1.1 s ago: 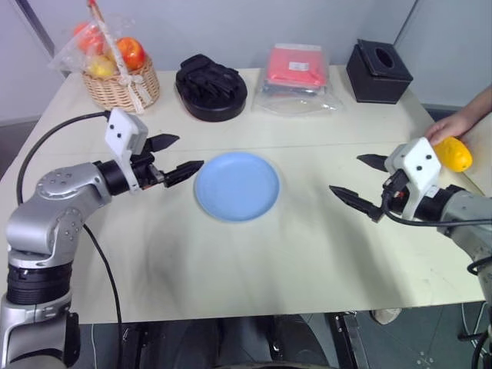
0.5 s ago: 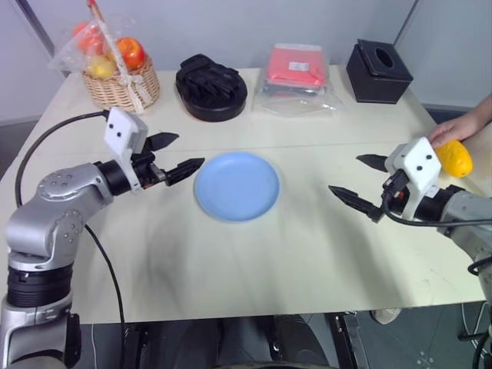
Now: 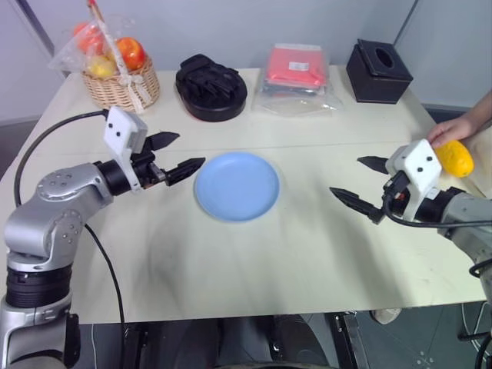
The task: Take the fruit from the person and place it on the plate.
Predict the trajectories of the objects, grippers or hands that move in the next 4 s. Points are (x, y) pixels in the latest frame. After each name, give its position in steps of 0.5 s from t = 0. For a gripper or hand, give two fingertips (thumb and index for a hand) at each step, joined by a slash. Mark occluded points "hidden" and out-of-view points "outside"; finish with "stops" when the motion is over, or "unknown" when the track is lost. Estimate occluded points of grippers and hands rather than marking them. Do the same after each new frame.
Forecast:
yellow mango: (453, 157) (339, 109) (198, 54) (194, 60) (191, 60) (195, 70) (214, 104) (226, 153) (234, 185)
left gripper: (180, 135)/(205, 158) (177, 117)/(205, 133) (173, 95)/(204, 102) (169, 79)/(199, 73) (177, 72)/(209, 68) (183, 75)/(214, 72) (205, 105)/(231, 110) (219, 151)/(240, 160) (229, 179)/(250, 194)
right gripper: (357, 159)/(329, 188) (359, 156)/(330, 184) (361, 152)/(331, 181) (360, 151)/(330, 180) (362, 152)/(331, 180) (362, 155)/(331, 182) (362, 156)/(331, 183) (360, 165)/(327, 190) (358, 169)/(325, 194)
human hand: (432, 146)/(427, 141) (318, 96)/(314, 95) (178, 35)/(175, 39) (174, 39)/(172, 42) (171, 40)/(169, 43) (197, 51)/(193, 48) (317, 81)/(308, 71) (394, 124)/(386, 120) (440, 150)/(433, 149)

